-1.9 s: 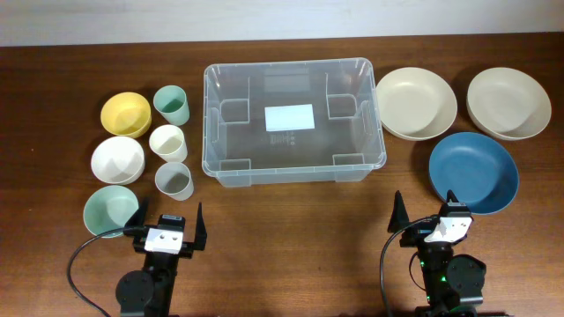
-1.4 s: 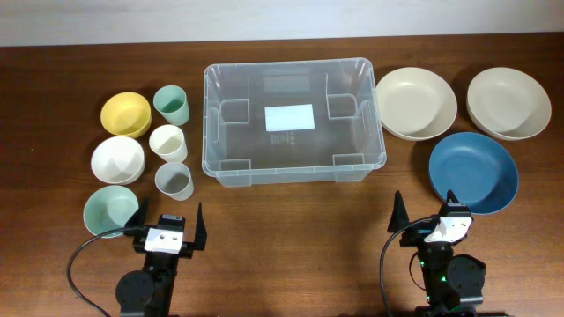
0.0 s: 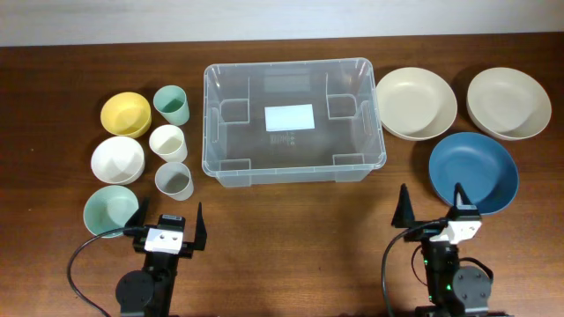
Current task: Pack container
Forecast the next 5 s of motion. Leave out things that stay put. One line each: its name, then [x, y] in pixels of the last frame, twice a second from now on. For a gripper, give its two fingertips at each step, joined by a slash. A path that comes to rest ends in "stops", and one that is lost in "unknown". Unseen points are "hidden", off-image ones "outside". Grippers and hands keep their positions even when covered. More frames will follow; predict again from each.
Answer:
robot's right gripper: [404, 185]/[452, 184] [440, 162]/[500, 168] [448, 109]/[507, 112] [547, 146]/outside [549, 172]/[561, 217] [497, 189]/[505, 229] [494, 192]/[507, 231] [482, 182]/[501, 216] [486, 190]/[498, 211] [490, 197]/[498, 211] [494, 205]/[494, 205]

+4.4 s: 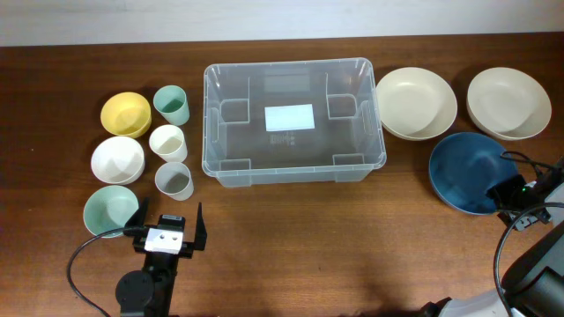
large blue bowl: [473, 173] [472, 170] [471, 173] [467, 174] [466, 173] [466, 173] [466, 173] [466, 173] [470, 173] [479, 173] [488, 166]
robot's right gripper: [489, 195]/[498, 212] [494, 204]/[495, 206] [490, 210]/[490, 210] [498, 207]/[498, 207] [524, 181]/[532, 195] [498, 188]/[516, 216] [490, 191]/[507, 219] [485, 195]/[497, 216] [489, 203]/[489, 204] [492, 207]/[492, 207] [495, 203]/[495, 203]

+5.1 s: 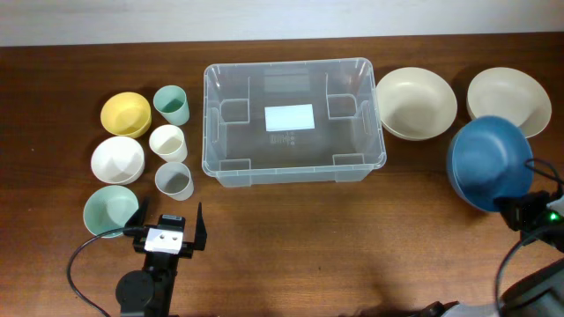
large blue bowl: [490, 164] [418, 104] [337, 70] [302, 81] [279, 90] [272, 94] [265, 105] [268, 105] [269, 109] [269, 112] [267, 116]
robot's right gripper: [496, 198]/[496, 198] [468, 112]/[468, 112] [364, 92]/[364, 92] [316, 104]/[316, 104] [315, 105]/[315, 105] [308, 111]/[308, 111] [300, 118]/[300, 118] [304, 117]/[304, 117] [305, 124]/[305, 124] stops

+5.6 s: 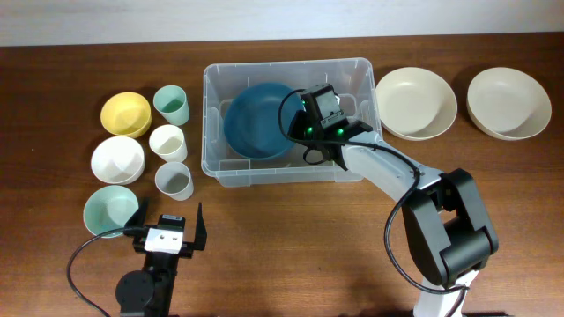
robot's right gripper: [295, 127]/[300, 130] [287, 123]/[306, 132] [321, 113]/[326, 115] [327, 115]/[327, 115] [324, 118]/[324, 118] [315, 121]/[315, 121] [307, 125]/[307, 125] [309, 123]/[309, 123] [327, 100]/[329, 101] [414, 50]/[443, 73] [442, 80]/[466, 109]

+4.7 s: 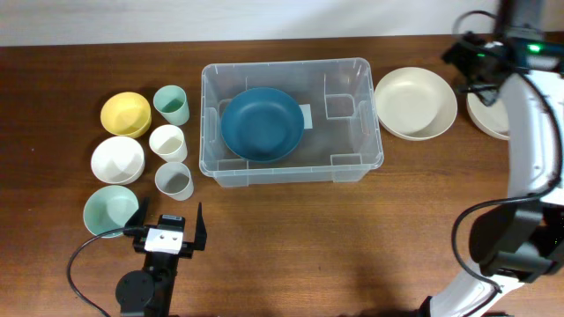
large cream bowl: [416, 104] [416, 104] [416, 104] [416, 104] [416, 104] [416, 104] [411, 98] [408, 79] [408, 48] [400, 23] [342, 50]
robot's right gripper: [451, 59]/[477, 88] [434, 90]/[458, 118] [428, 101]/[451, 128] [425, 106]/[446, 133] [422, 112]/[440, 137] [420, 117]/[433, 136] [425, 127]/[426, 127] [425, 110]/[425, 110] [427, 57]/[427, 57] [420, 50]/[420, 50] [340, 85]/[340, 85]

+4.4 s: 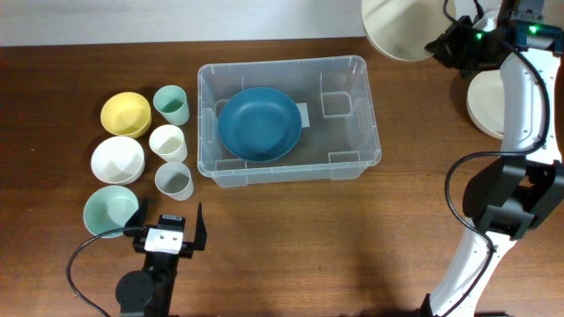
large cream bowl: [408, 19] [350, 47] [292, 74] [258, 94] [259, 101] [259, 108] [259, 115] [258, 122] stops
robot's right gripper: [424, 49]/[424, 49] [349, 81]/[349, 81] [302, 100]/[302, 100] [296, 96]/[296, 96] [296, 107]/[296, 107] [298, 113]/[298, 113] [297, 114]/[297, 114] [297, 114]/[297, 114] [296, 108]/[304, 109] [347, 43]/[385, 56] [512, 63]/[541, 101]

